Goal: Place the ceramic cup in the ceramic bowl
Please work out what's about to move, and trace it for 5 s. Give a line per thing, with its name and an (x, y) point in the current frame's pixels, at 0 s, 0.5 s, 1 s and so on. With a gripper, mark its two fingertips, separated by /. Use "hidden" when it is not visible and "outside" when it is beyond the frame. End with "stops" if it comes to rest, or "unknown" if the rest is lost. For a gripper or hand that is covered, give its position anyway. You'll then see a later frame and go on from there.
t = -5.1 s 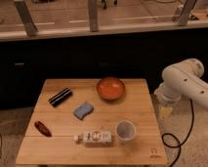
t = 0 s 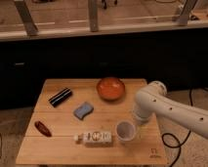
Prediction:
robot's right gripper: (137, 139)/(129, 116) (137, 139)/(129, 116) (136, 137)/(129, 116) (135, 137)/(128, 115) (135, 137)/(128, 115) (135, 136)/(127, 115) (134, 136)/(127, 114) (134, 136)/(126, 115) (134, 136)/(126, 115) (133, 137)/(125, 115) (132, 137)/(124, 116)

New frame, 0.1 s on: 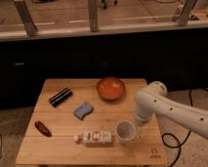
robot's right gripper: (137, 139)/(129, 117) (137, 138)/(129, 116) (136, 137)/(129, 116) (135, 137)/(128, 115) (135, 137)/(127, 115) (135, 136)/(127, 115) (134, 136)/(127, 114) (134, 136)/(126, 114) (134, 136)/(125, 115) (133, 137)/(125, 115) (132, 137)/(123, 116)

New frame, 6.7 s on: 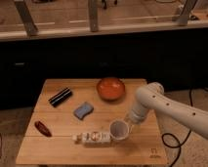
robot's right gripper: (129, 137)/(124, 121) (134, 138)/(127, 116) (138, 138)/(131, 115) (141, 140)/(134, 116) (142, 144)/(133, 119) (140, 148)/(128, 122) (138, 152)/(124, 126) (137, 155)/(121, 129) (132, 155)/(116, 130) (128, 155)/(112, 131) (127, 154)/(111, 131)

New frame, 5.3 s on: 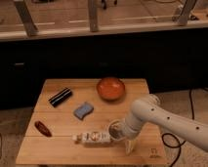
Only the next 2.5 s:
white ceramic cup: (118, 130) (116, 131) (117, 130) (117, 130) (118, 127) (117, 121)
robot's right gripper: (125, 153)/(111, 132) (120, 147)/(114, 139) (117, 144)/(116, 142) (119, 142)/(118, 141) (120, 138)/(119, 137) (121, 133)/(120, 131)

